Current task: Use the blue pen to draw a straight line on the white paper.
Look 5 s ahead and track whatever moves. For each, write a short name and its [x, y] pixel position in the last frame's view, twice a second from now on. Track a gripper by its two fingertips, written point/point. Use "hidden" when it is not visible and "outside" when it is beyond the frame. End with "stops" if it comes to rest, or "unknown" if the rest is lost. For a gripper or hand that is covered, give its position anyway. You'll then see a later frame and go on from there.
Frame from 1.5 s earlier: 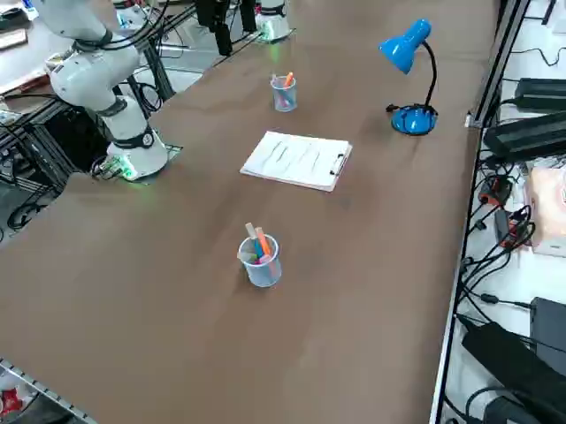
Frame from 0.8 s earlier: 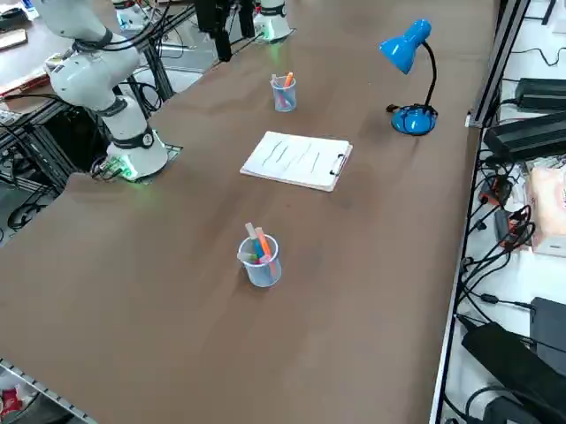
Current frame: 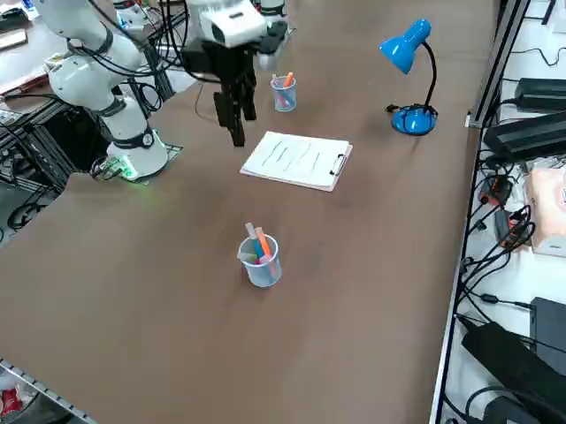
gripper: [240, 146]/[251, 121] [245, 189]/[248, 167] [243, 214]/[240, 192] [248, 229]/[241, 209] [250, 236]/[243, 218] [252, 238]/[245, 220] [259, 235]/[251, 219] [263, 239]/[254, 225] [260, 243]/[252, 228] [255, 246]/[249, 234] [255, 246]/[250, 235]

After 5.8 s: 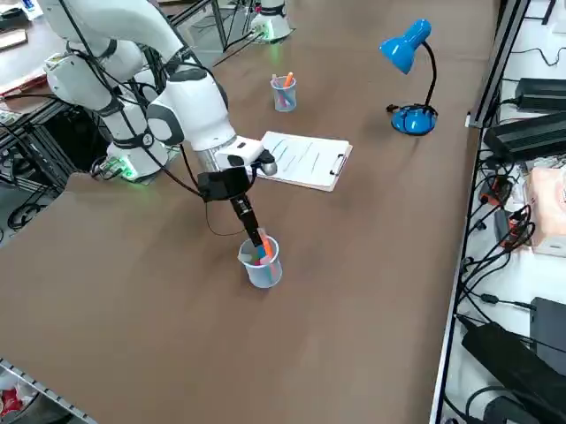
blue pen: [261, 250] [261, 250] [261, 250] [259, 251] [257, 254] [254, 256] [250, 235] [259, 195] [274, 149] [284, 139] [292, 144]
light blue mesh pen cup: [262, 262] [262, 262] [262, 262] [261, 263] [261, 266] [260, 268] [256, 273] stops
orange pen: [268, 252] [268, 252] [268, 252] [267, 254] [265, 257] [264, 261] [259, 266] stops
gripper: [257, 244]/[254, 238] [258, 244]/[255, 238] [259, 244]/[255, 238] [259, 244]/[255, 239] [258, 243]/[256, 240] [255, 242]/[253, 238] [247, 218]/[246, 214] [259, 181]/[260, 175] [276, 131]/[279, 126] [287, 129]/[289, 125] [294, 128]/[296, 124]

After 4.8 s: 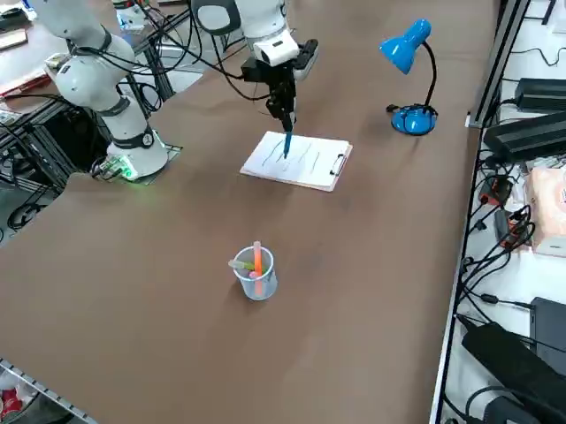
blue pen: [287, 140] [297, 148] [306, 155] [310, 157] [315, 159] [318, 154] [320, 148] [321, 142] [320, 134] [318, 126] [298, 148]
gripper: [290, 129]/[292, 125] [295, 136]/[297, 132] [307, 144]/[309, 140] [315, 145]/[317, 142] [318, 148]/[320, 144] [319, 144]/[321, 141] [321, 138]/[323, 135] [324, 130]/[326, 127] [326, 125]/[328, 121] [323, 109]/[326, 106] [308, 133]/[310, 130]

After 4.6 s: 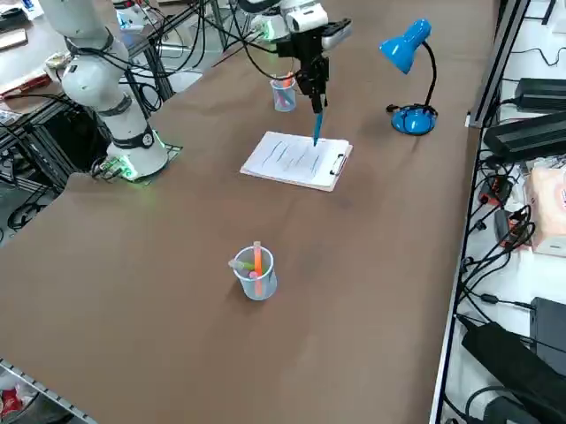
blue pen: [317, 124] [292, 156] [266, 188] [248, 215] [243, 233] [249, 242] [256, 252] [260, 258] stops
gripper: [320, 111]/[323, 108] [302, 142]/[304, 139] [270, 178]/[272, 174] [243, 198]/[245, 193] [242, 222]/[244, 216] [252, 232]/[253, 225] [252, 238]/[255, 225] [252, 237]/[258, 204] [251, 191]/[261, 156] [249, 105]/[266, 75] [250, 55]/[268, 33]

